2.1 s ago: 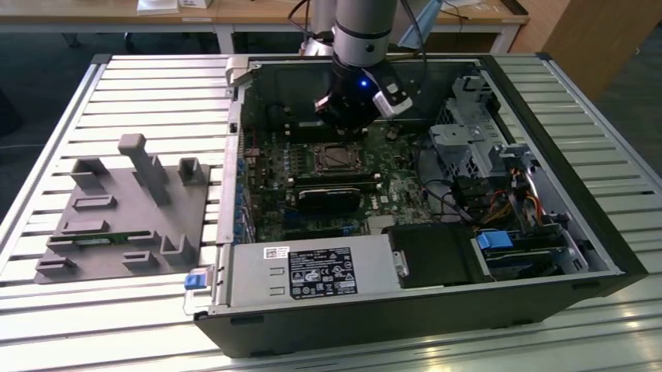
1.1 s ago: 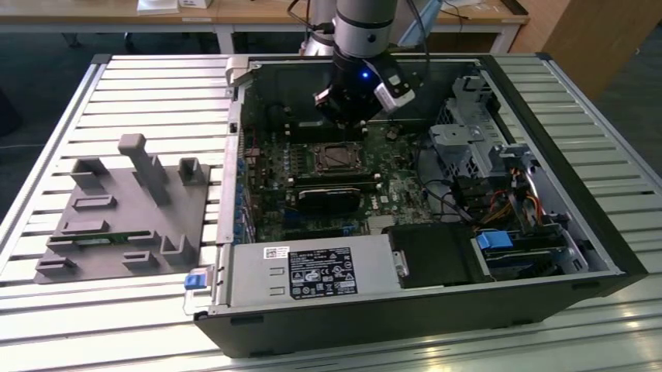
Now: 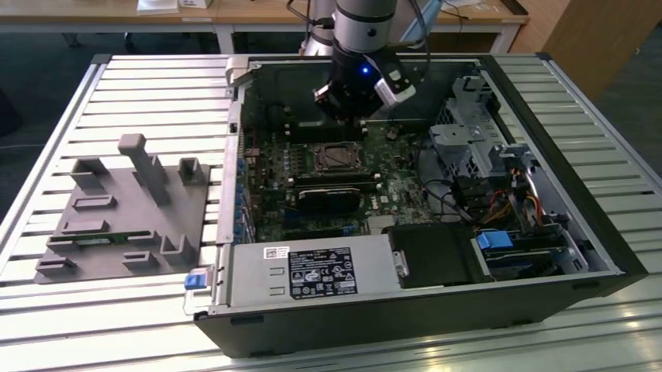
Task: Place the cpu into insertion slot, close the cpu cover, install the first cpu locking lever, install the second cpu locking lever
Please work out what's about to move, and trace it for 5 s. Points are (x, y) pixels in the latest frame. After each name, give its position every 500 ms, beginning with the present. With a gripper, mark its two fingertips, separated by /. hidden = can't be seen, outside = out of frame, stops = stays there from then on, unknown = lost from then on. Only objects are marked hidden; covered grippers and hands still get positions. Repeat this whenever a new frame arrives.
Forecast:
gripper: (352, 150)/(351, 150) (352, 146)/(351, 146) (352, 144)/(351, 144) (353, 145)/(352, 145) (354, 148)/(353, 148) (354, 151)/(353, 151) (355, 154)/(354, 154) (356, 157)/(355, 158) stops

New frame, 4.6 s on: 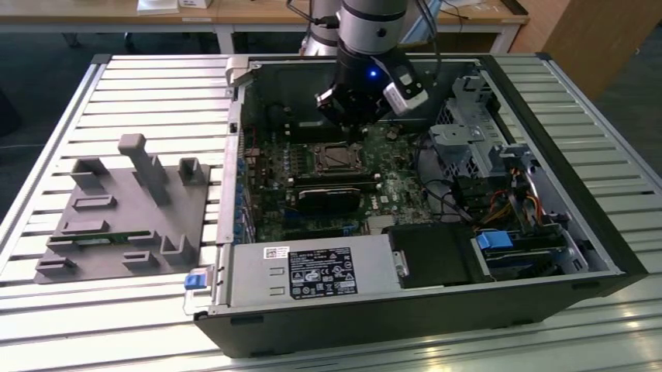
gripper: (357, 159)/(356, 159) (358, 162)/(357, 163) (357, 160)/(356, 160) (358, 165)/(357, 165) (359, 172)/(358, 173) (359, 175)/(358, 176) (359, 177)/(358, 178) stops

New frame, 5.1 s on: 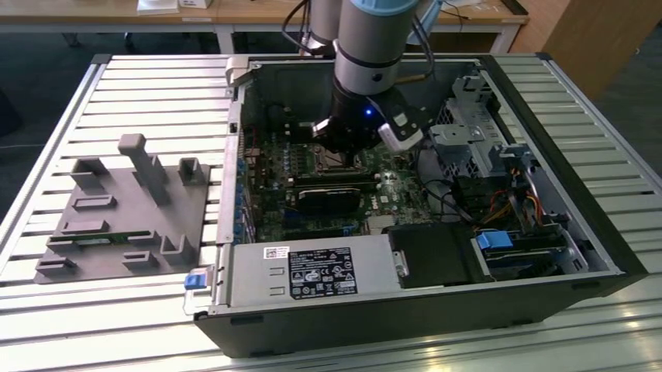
metal cpu locking lever: (355, 165) (354, 165) (353, 166) (351, 167) (348, 168) (347, 169) (346, 169) stops
gripper: (355, 181)/(354, 182) (354, 182)/(353, 182) (352, 183)/(351, 183) (348, 184)/(347, 184) (343, 186)/(342, 186) (340, 188)/(339, 188) (340, 189)/(339, 189) (338, 190)/(337, 191) stops

